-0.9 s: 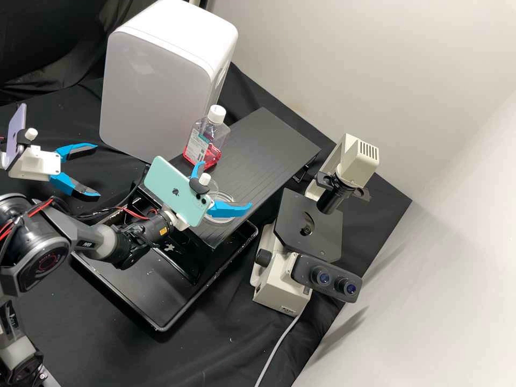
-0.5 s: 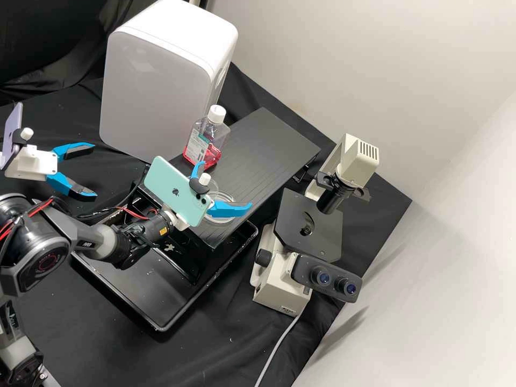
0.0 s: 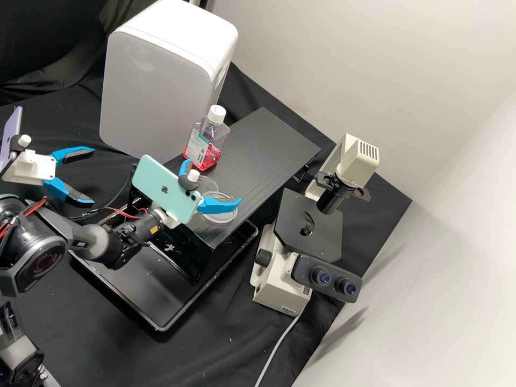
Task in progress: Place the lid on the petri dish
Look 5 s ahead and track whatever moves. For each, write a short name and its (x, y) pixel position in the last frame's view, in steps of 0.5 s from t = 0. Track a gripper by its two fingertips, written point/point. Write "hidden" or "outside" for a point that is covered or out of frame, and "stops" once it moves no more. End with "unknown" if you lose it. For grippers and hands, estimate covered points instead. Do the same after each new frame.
robot's right gripper: (239, 203)/(190, 162) (217, 194)/(164, 161) (222, 208)/(173, 173) (227, 207)/(179, 173) (226, 205)/(178, 171) (216, 192)/(182, 171) (217, 193)/(182, 170) (220, 197)/(186, 173) (232, 214)/(201, 185) (234, 219)/(204, 188) (236, 221)/(206, 189)

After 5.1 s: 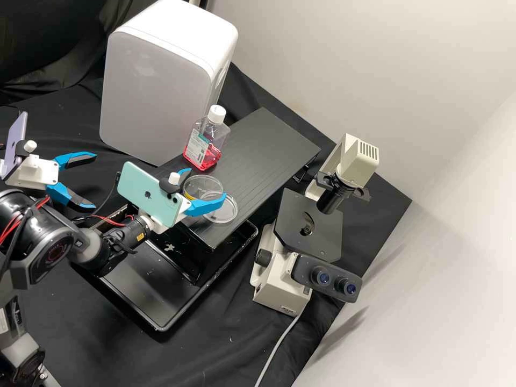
clear petri dish lid with yellow tape: (203, 189) (212, 200) (215, 203) (217, 204) (218, 205) (219, 205) (220, 203) (221, 205) (221, 207) (219, 204) (218, 203)
robot's left gripper: (89, 206)/(91, 156) (88, 207)/(91, 157) (89, 207)/(91, 157) (91, 207)/(93, 157) (91, 207)/(93, 157) (91, 207)/(93, 157) (91, 208)/(93, 158) (91, 208)/(93, 158) (91, 208)/(93, 158) (91, 208)/(93, 159) (81, 195)/(79, 146)
robot's right gripper: (222, 197)/(188, 173) (232, 215)/(201, 186) (235, 220)/(205, 188) (236, 221)/(206, 189) (238, 217)/(208, 184) (240, 220)/(211, 186) (236, 224)/(208, 189) (234, 221)/(205, 187) (239, 230)/(196, 184) stops

